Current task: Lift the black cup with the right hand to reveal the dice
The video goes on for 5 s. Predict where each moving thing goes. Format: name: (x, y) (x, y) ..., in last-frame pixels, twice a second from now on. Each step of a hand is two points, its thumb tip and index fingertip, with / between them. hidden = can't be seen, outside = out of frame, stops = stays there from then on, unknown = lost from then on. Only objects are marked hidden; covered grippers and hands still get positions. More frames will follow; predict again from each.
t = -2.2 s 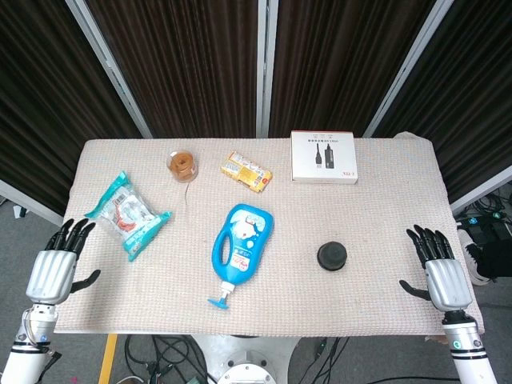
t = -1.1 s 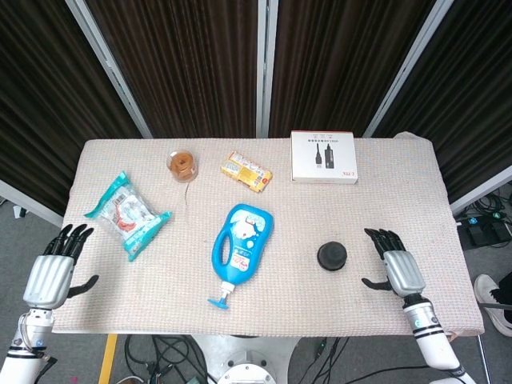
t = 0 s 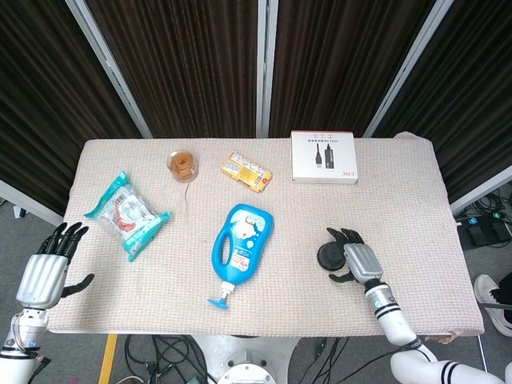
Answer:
black dice cup: (332, 256) (332, 256) (332, 256) (333, 255) (339, 246) (357, 228) (363, 225) (370, 228) (393, 220) (355, 238) (354, 233)
round black tray with white dice: (331, 256) (331, 256) (331, 256) (332, 255) (338, 247) (355, 228) (360, 225) (367, 227) (390, 220) (353, 238) (352, 233)
left robot hand: (93, 275)/(88, 227) (93, 275)/(88, 227) (92, 276)/(87, 228) (92, 276)/(87, 229) (93, 277)/(88, 229) (96, 277)/(92, 230) (98, 278)/(95, 230) (99, 279)/(96, 232) (100, 280)/(97, 233) (103, 282)/(100, 235) (107, 282)/(105, 236)
right robot hand: (329, 275)/(326, 228) (330, 274)/(329, 228) (328, 273)/(328, 228) (329, 270)/(330, 227) (335, 262)/(336, 223) (349, 245)/(353, 209) (354, 242)/(359, 204) (360, 244)/(367, 208) (382, 236)/(393, 198) (352, 254)/(349, 222) (351, 249)/(349, 216)

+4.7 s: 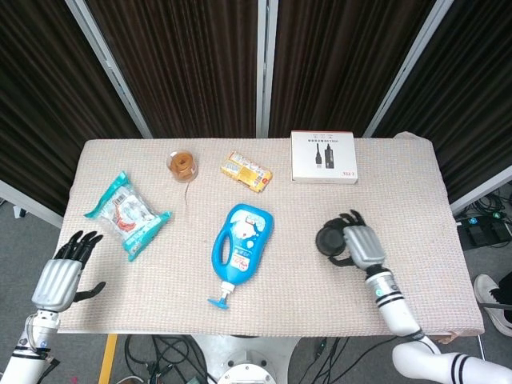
black dice cup: (331, 241) (369, 228) (301, 245) (312, 244) (333, 239) (342, 236) (362, 242) (348, 251) (346, 255) stops
round black tray with white dice: (330, 242) (367, 228) (299, 245) (311, 244) (332, 239) (340, 236) (361, 242) (347, 252) (345, 255) stops
right robot hand: (329, 257)/(325, 225) (366, 244)/(365, 210) (301, 262)/(293, 229) (312, 261)/(305, 227) (331, 255)/(327, 222) (339, 252)/(335, 219) (359, 258)/(357, 225) (346, 267)/(343, 235) (343, 269)/(341, 236) (347, 272)/(344, 227) (347, 272)/(346, 224)

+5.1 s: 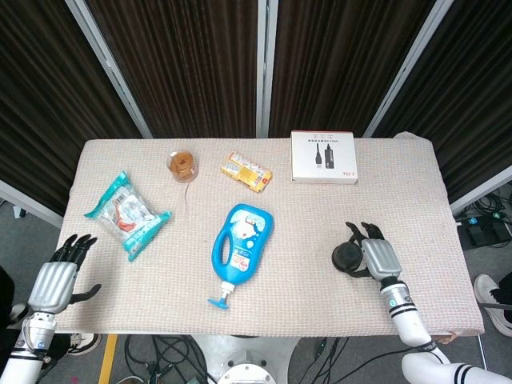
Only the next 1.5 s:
black dice cup: (347, 257) (354, 249) (383, 254) (380, 256)
right robot hand: (346, 271)/(346, 223) (354, 264)/(356, 217) (381, 267)/(387, 222) (382, 272)/(387, 222)
human hand: outside (17, 212)/(26, 212) (24, 211)/(30, 215) (27, 212)/(36, 211)

